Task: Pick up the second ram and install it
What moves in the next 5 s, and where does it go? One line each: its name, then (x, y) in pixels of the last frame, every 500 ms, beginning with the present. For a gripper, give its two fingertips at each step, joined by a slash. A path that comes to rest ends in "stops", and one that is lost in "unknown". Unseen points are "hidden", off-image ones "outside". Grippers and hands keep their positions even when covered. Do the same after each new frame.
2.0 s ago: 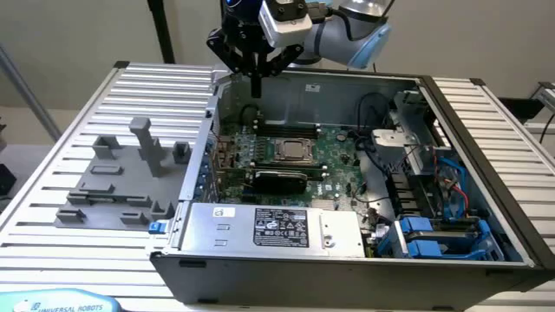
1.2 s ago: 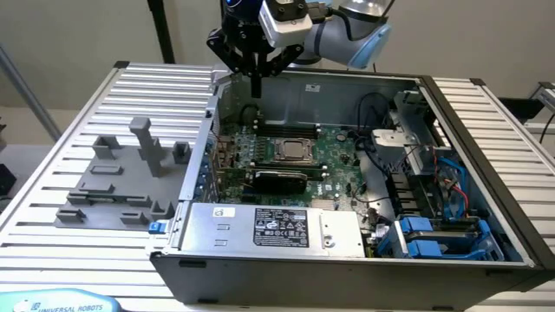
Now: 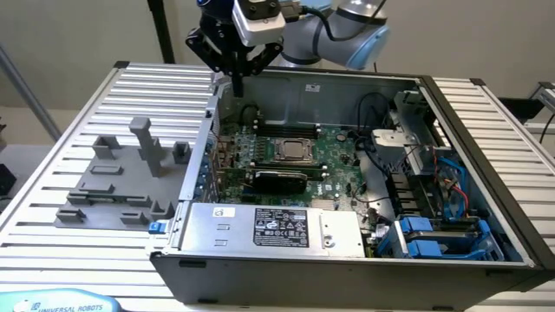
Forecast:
gripper: (240, 94)/(239, 94) (225, 94)/(225, 94) (210, 94)/(210, 94) (195, 94)/(195, 94) (181, 95)/(180, 95) (166, 98)/(166, 98) (152, 101)/(152, 101) (138, 105)/(137, 105) (123, 109)/(123, 109) (110, 113)/(110, 113) (101, 117)/(101, 117)

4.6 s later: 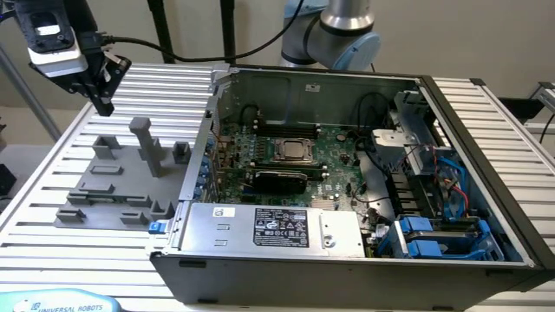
gripper: (108, 113)/(108, 113) (100, 118)/(99, 118) (92, 122)/(92, 122) (86, 126)/(86, 126) (84, 126)/(84, 126) stops

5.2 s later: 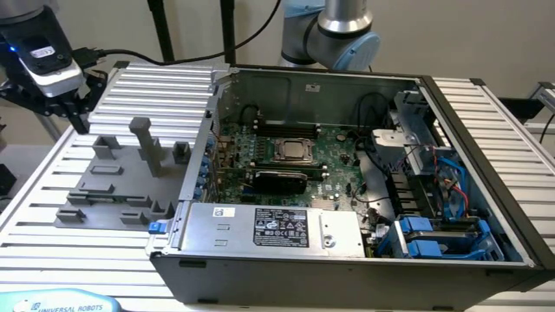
gripper: (85, 130)/(85, 130) (85, 132)/(85, 132) (86, 133)/(85, 133) (86, 135)/(85, 135) (86, 136)/(86, 136) (86, 137)/(86, 138) (87, 139)/(86, 139) (87, 141)/(87, 141) (88, 143)/(87, 143) stops

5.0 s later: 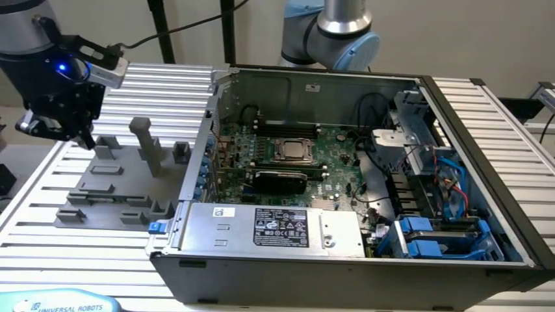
gripper: (89, 146)/(88, 147) (89, 148)/(89, 149) (90, 150)/(89, 150) (90, 152)/(90, 152) (91, 153)/(91, 154) (90, 158)/(90, 158) (91, 162)/(91, 162) (95, 165)/(94, 166) (100, 165)/(95, 174) (102, 167)/(96, 179) (104, 170)/(98, 183)

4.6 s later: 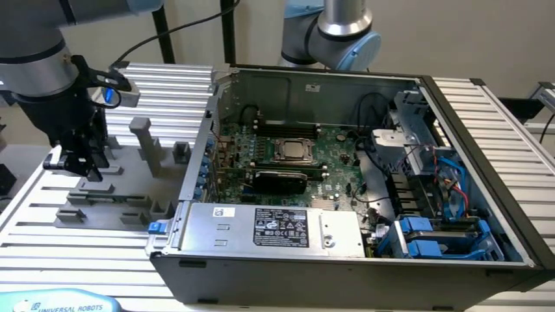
gripper: (103, 168)/(97, 180) (105, 171)/(99, 183) (107, 175)/(101, 187) (108, 178)/(103, 191) (109, 182)/(104, 195) (110, 188)/(105, 200) (112, 191)/(106, 203) (113, 192)/(108, 204) stops

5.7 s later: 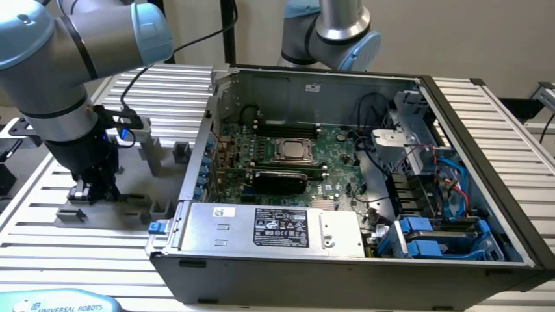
green RAM stick: (108, 198) (107, 197) (107, 197) (107, 196) (106, 194) (102, 188) (99, 181) (96, 173) (97, 164) (97, 154) (98, 145)
gripper: (115, 195)/(112, 202) (113, 197)/(113, 199) (113, 197)/(113, 199) (113, 197)/(113, 199) (113, 196)/(112, 198) (109, 190)/(109, 192) (105, 183)/(104, 184) (100, 174)/(99, 176) (96, 166)/(95, 167) (96, 156)/(95, 158) (101, 146)/(100, 148)

